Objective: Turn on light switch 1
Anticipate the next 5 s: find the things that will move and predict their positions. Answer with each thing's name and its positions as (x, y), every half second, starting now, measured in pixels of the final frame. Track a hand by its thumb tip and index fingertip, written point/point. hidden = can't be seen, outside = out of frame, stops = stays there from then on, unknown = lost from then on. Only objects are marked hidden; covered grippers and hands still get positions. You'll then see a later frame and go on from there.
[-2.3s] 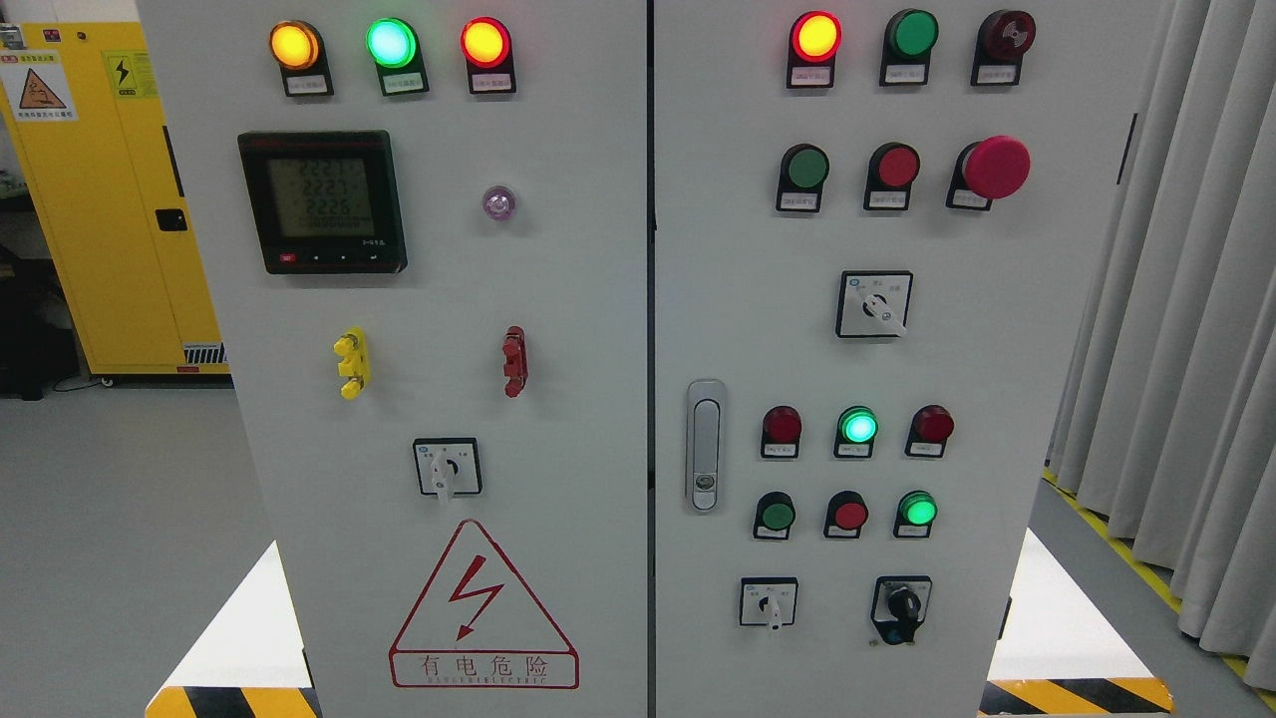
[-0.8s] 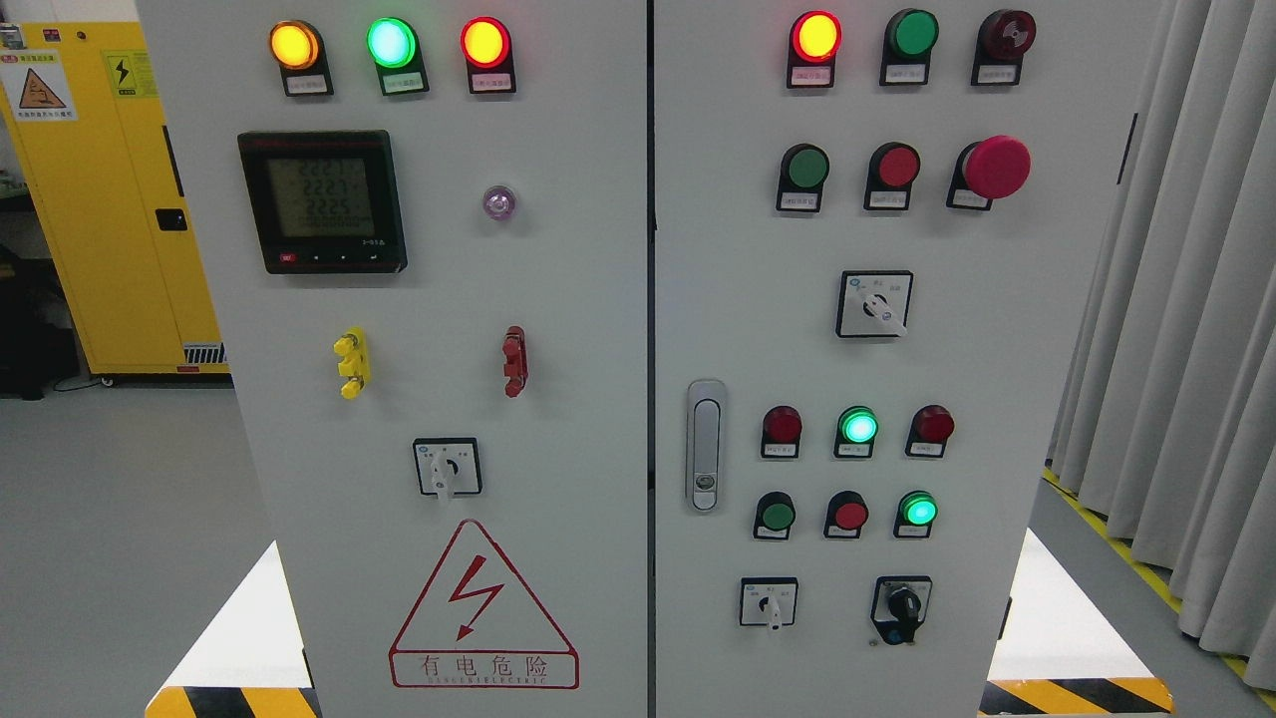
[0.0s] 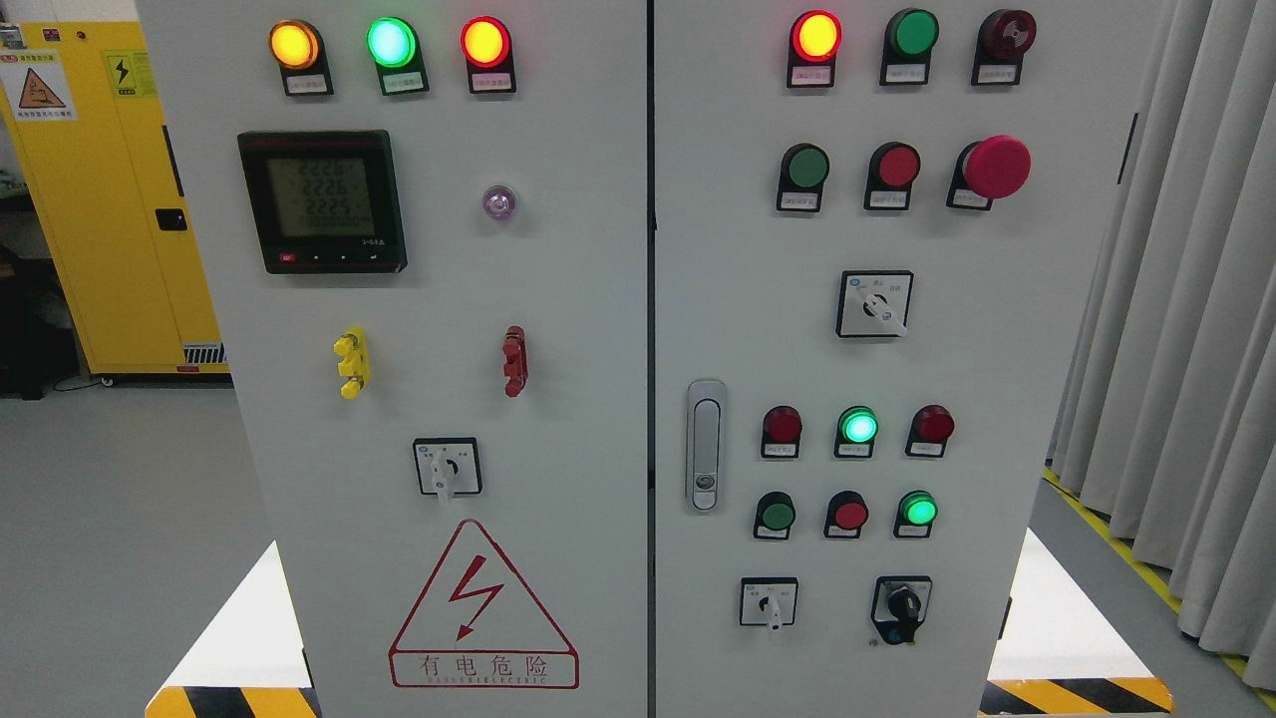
gray robot hand: outside outside outside (389, 670)/(375, 668) (398, 624)/(384, 626) (412, 582)/(395, 589) (427, 550)/(408, 560) (435, 533)/(416, 545) (441, 518)/(420, 531) (447, 505)/(426, 521) (452, 495)/(432, 511)

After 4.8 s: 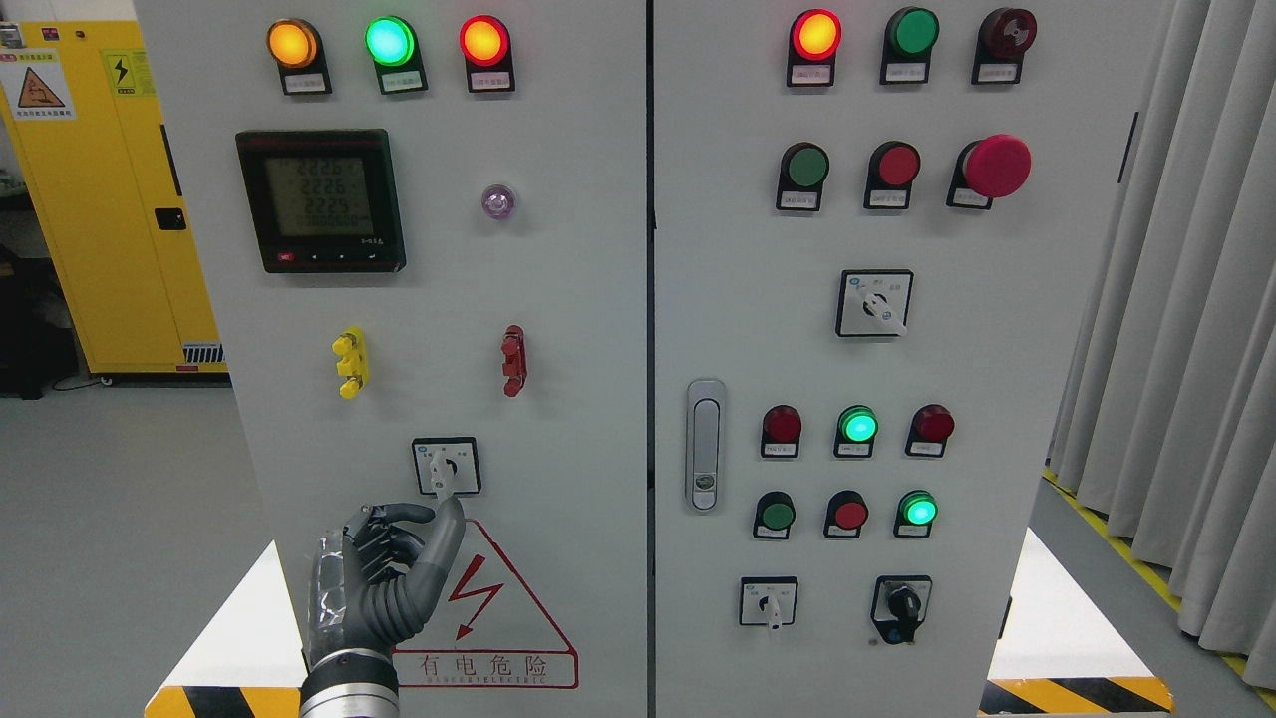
gray robot hand: (451, 499)/(431, 515) (454, 491)/(433, 506) (459, 481)/(435, 497) (461, 477)/(435, 496) (462, 474)/(434, 494) (460, 470)/(433, 491) stops

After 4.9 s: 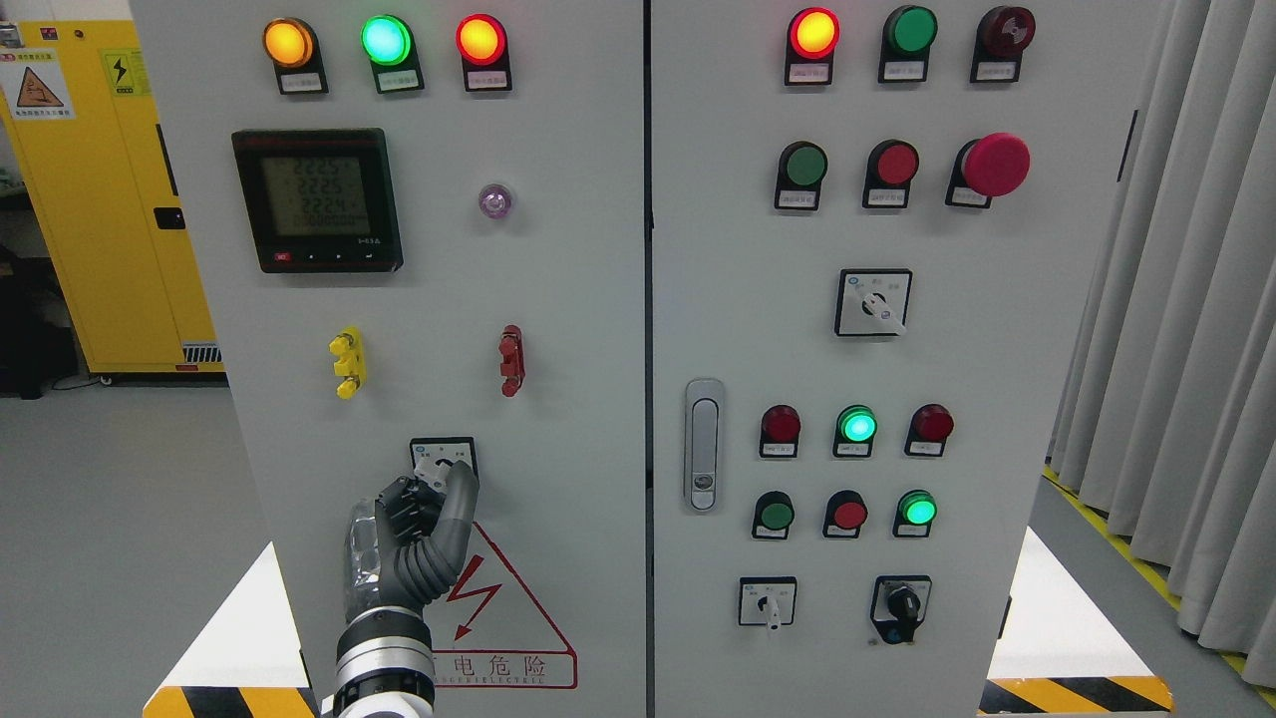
gray robot hand: (461, 467)/(425, 487) (455, 463)/(431, 487) (457, 463)/(431, 487) (470, 461)/(428, 487) (473, 464)/(428, 490) (468, 468)/(435, 495) (459, 504)/(435, 533) (443, 590)/(419, 612) outside outside outside

